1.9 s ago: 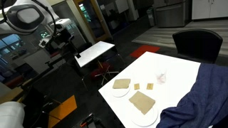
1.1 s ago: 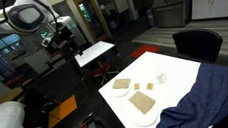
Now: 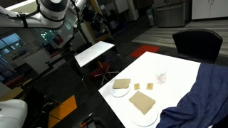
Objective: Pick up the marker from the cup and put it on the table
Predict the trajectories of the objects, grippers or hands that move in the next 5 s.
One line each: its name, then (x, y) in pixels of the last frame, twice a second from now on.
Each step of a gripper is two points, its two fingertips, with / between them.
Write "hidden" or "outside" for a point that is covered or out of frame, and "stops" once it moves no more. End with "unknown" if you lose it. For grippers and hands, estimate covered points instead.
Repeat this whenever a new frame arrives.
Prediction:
gripper: (108, 32)/(109, 25) (120, 37)/(122, 29) (127, 45)/(130, 36) (132, 55)/(136, 46) (132, 55)/(136, 47) (138, 61)/(143, 52) (145, 63)/(151, 54) (149, 65)/(154, 56) (152, 69)/(158, 60) (155, 71)/(160, 63) (157, 71)/(162, 64)

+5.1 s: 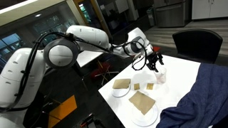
gripper: (158, 71)/(162, 64) (160, 72)/(164, 66) (162, 72)/(165, 67) (163, 72)/(166, 67) (162, 71)/(165, 66) (160, 68)/(163, 63) (160, 69)/(162, 64) (159, 72)/(160, 68) (157, 73)/(158, 69) stops

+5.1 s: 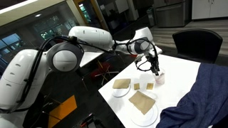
red and white marker: (160, 78) (160, 78) (160, 78) (160, 76) (160, 68) (155, 63) (146, 65) (138, 67) (134, 69) (132, 73) (132, 74)
gripper: (158, 75)/(158, 71) (159, 75)/(160, 70) (162, 75)/(162, 71) (162, 73)/(162, 72) (163, 65)/(163, 63) (154, 53)/(154, 52) (143, 52)/(143, 51) (138, 61)/(138, 60) (135, 67)/(135, 66) (135, 69)/(135, 68) (135, 71)/(135, 70)

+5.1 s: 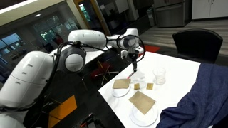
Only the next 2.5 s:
red and white marker: (132, 74) (134, 79) (136, 80) stops
gripper: (135, 71)/(135, 70) (135, 73)/(135, 72) (135, 70)/(134, 66) (137, 58)/(135, 54) (136, 49)/(134, 45) (133, 48)/(132, 43)

